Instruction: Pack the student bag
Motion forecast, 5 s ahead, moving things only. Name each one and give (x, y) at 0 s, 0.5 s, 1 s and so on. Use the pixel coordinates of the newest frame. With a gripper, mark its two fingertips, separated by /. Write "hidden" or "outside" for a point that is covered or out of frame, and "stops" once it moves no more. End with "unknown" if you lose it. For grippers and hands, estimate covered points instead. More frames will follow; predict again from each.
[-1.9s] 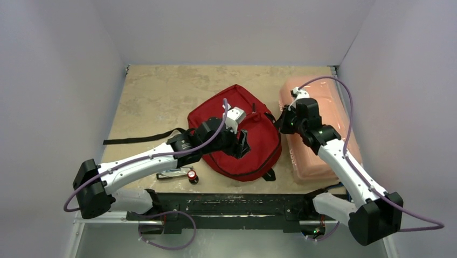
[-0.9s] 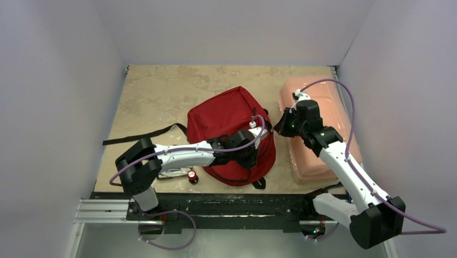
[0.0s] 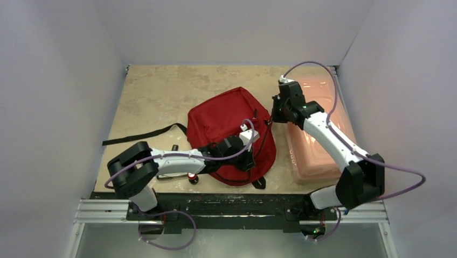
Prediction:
robot's left gripper: (255, 165)/(255, 166) (262, 150)/(273, 156) (265, 146)/(266, 147) (261, 150)/(261, 150) (260, 158)/(261, 158) (244, 139)/(255, 142) (218, 116)/(230, 120) (224, 149)/(235, 149) (235, 154)/(245, 155) (242, 162)/(251, 162) (242, 162)/(252, 162)
robot's right gripper: (272, 117)/(272, 117) (271, 130)/(271, 130) (271, 129)/(271, 129) (270, 115)/(270, 115) (274, 102)/(274, 102) (266, 123)/(271, 123) (266, 141)/(266, 141) (270, 132)/(278, 133) (263, 134)/(266, 134) (265, 135)/(269, 135) (270, 135)/(270, 135)

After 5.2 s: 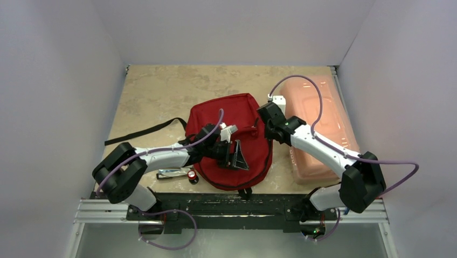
robot's left gripper: (238, 168)/(248, 168) (230, 148)/(240, 150) (201, 137)/(213, 134) (204, 138)/(214, 133) stops
robot's right gripper: (272, 133)/(272, 133) (251, 116)/(262, 118) (249, 117)/(257, 119) (250, 121)/(260, 125) (251, 123)/(253, 124) (256, 119)/(257, 119) (256, 114)/(258, 115) (256, 115)/(263, 118) (256, 119)/(257, 119) (260, 118)/(260, 118) (244, 118)/(244, 118)

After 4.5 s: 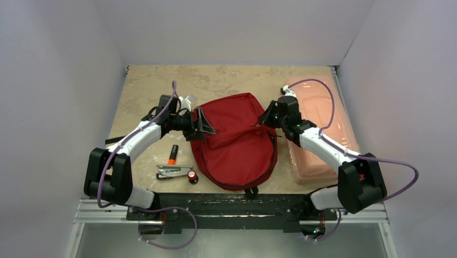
robot's left gripper: (206, 138)/(215, 132) (207, 138)/(213, 135) (206, 139)/(212, 135) (197, 132)/(201, 128) (202, 133)/(204, 128) (204, 130)/(205, 125) (203, 132)/(206, 126) (199, 131)/(205, 125) (184, 140)/(195, 134) (165, 154)/(181, 147) (147, 145)/(166, 139)
robot's right gripper: (260, 118)/(260, 118) (247, 118)/(247, 118) (229, 122)/(229, 122) (233, 123)/(233, 123) (197, 140)/(197, 140) (196, 134)/(196, 134) (196, 134)/(203, 132) (226, 139)/(230, 138) (227, 147)/(235, 145) (194, 164)/(210, 151) (182, 180)/(193, 168)

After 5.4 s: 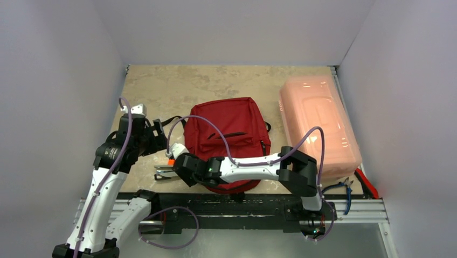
small black bottle with red cap: hidden (214, 146) (245, 143) (255, 146) (237, 144) hidden hidden hidden hidden hidden hidden
robot's left gripper: (149, 147)/(167, 141) (181, 137)/(195, 137) (224, 127)/(235, 140) (225, 126)/(231, 134) (227, 124)/(227, 124) (228, 123)/(228, 124) (221, 120)/(221, 120) (224, 122)/(225, 123) (225, 123)/(226, 123) (225, 120)/(225, 121) (209, 116)/(223, 124)
robot's right gripper: (186, 177)/(191, 171) (212, 145)/(218, 142) (254, 138)/(261, 139) (262, 141)/(269, 143) (243, 136)/(249, 138) (232, 125)/(237, 126) (213, 124)/(221, 124) (223, 131)/(232, 130) (227, 136)/(227, 136) (217, 125)/(217, 125) (232, 144)/(238, 142)

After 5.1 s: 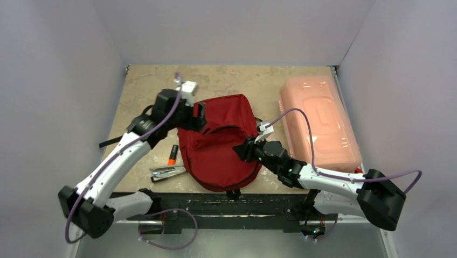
orange and black highlighter: (174, 155) (174, 155) (174, 155) (174, 155) (185, 147) (197, 139) (210, 133) (215, 132) (244, 128) (239, 144) (228, 141)
robot's left gripper: (190, 117)/(207, 122) (163, 148)/(179, 143) (169, 154)/(177, 151) (171, 152)/(175, 151) (167, 140)/(172, 139) (192, 131)/(196, 129) (208, 129)/(211, 127) (207, 129)/(214, 125) (211, 120)/(223, 124) (214, 123)/(224, 132) (218, 124)/(218, 125)
robot's right gripper: (233, 147)/(239, 145) (235, 150)/(240, 147) (240, 150)/(245, 147) (240, 151)/(246, 147) (237, 150)/(242, 147) (208, 147)/(215, 143) (209, 143)/(214, 141) (213, 141)/(214, 141) (243, 139)/(245, 139) (238, 160)/(240, 160) (224, 145)/(225, 145)

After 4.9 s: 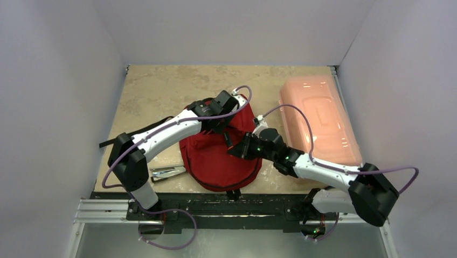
gray stapler: (168, 172) (168, 172) (168, 172) (168, 172) (168, 172) (168, 172) (168, 172) (168, 172) (168, 172) (168, 172) (166, 161)
robot's left gripper: (217, 125)/(218, 126) (219, 124)/(219, 125) (218, 122)/(219, 123) (210, 123)/(221, 129) (156, 159)/(176, 147) (168, 176)/(175, 154) (138, 150)/(150, 129) (124, 138)/(146, 123) (131, 136)/(153, 123) (132, 136)/(154, 124) (126, 126)/(150, 112)
robot's right gripper: (229, 152)/(230, 152) (218, 126)/(219, 126) (213, 121)/(221, 121) (222, 131)/(234, 130) (232, 144)/(246, 142) (237, 143)/(250, 141) (204, 170)/(214, 154) (173, 171)/(174, 154) (173, 178)/(172, 162) (172, 175)/(172, 168) (169, 166)/(173, 159)

